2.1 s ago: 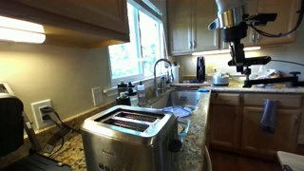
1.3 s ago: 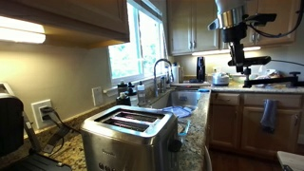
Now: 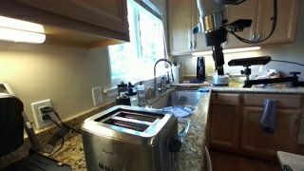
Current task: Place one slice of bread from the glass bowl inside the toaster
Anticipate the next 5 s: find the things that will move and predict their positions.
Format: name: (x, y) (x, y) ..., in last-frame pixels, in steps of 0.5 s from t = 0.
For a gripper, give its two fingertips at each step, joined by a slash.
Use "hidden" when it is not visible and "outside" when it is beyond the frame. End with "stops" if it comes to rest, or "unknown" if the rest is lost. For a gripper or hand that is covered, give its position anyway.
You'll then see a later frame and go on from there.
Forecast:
gripper: (218, 69)/(221, 74) (209, 75)/(212, 80) (198, 81)/(201, 86) (191, 85)/(194, 89) (191, 85)/(194, 90) (187, 91)/(190, 96) (182, 99)/(183, 104) (179, 103)/(179, 107) (177, 106)/(178, 110) (176, 110)/(177, 114) (174, 112)/(174, 117)

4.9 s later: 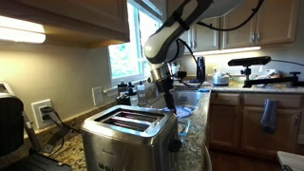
gripper: (175, 112)/(175, 117) (173, 114)/(172, 120) (171, 117)/(170, 123) (172, 118)/(170, 124) (170, 119)/(167, 126) (169, 120)/(165, 127) (168, 121)/(165, 127) (168, 123)/(166, 126) (167, 124)/(167, 125) (161, 117)/(160, 118) (162, 106)/(161, 107)

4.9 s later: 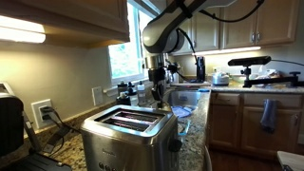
slice of bread: (163, 113) (169, 107) (173, 102) (169, 99) (165, 99) (161, 98) (162, 95) (162, 94) (161, 94) (160, 93) (159, 92)
gripper: (162, 107)/(161, 108) (166, 101)/(166, 102) (169, 95)/(169, 96) (166, 92)/(166, 93) (163, 92)/(162, 93) (157, 89)/(156, 90) (159, 86)/(159, 87) (160, 85)/(159, 87) (159, 85)/(158, 87) (157, 83)/(157, 84) (156, 83)/(155, 85)

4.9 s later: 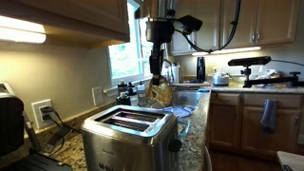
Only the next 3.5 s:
slice of bread: (159, 92) (158, 92) (155, 93) (153, 96) (151, 98) (148, 100) (143, 101) (142, 115)
gripper: (156, 83)/(156, 85) (154, 83)/(154, 85) (152, 83)/(151, 85) (149, 87)/(148, 89) (147, 91)/(146, 93) (144, 92)/(143, 94) (139, 92)/(138, 94) (138, 92)/(135, 96)

